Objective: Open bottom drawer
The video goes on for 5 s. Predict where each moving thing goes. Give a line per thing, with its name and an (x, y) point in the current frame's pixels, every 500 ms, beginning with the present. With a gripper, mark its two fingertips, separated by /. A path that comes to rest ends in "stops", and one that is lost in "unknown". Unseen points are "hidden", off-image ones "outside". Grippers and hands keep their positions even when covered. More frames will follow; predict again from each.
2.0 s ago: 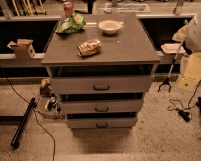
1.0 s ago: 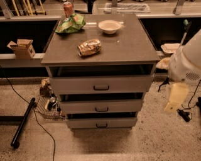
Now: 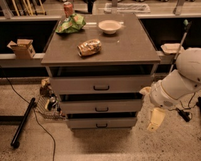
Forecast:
robot gripper with yellow fingers: (140, 92)/(151, 130) (140, 96)/(149, 133) (138, 102)/(146, 136) (134, 109)/(143, 139) (133, 111)/(141, 140) (128, 113)/(137, 140) (123, 116)/(133, 142) (121, 119)/(131, 144) (120, 120)/(131, 145) (117, 120)/(129, 144) (116, 118)/(127, 140)

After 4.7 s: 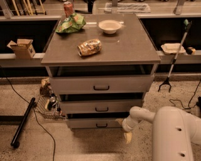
gray drawer with black handle: (101, 121) (101, 121) (101, 121) (101, 121) (101, 121) (101, 123) (101, 126) stops
robot gripper with yellow fingers: (116, 120)/(128, 143) (117, 116)/(126, 139) (119, 114)/(125, 137) (122, 114)/(125, 136) (123, 116)/(125, 135) (123, 119)/(124, 134) (123, 125)/(124, 134) (123, 126)/(124, 135) (122, 124)/(123, 134) (122, 122)/(123, 135) (123, 117)/(125, 140)

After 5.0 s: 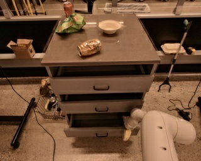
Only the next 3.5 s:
gray drawer with black handle: (101, 125) (101, 125) (102, 127) (102, 129) (102, 133) stops
robot gripper with yellow fingers: (123, 117)/(125, 140) (120, 121)/(126, 144) (119, 126)/(126, 146) (120, 131)/(125, 147) (122, 139)/(125, 147) stops

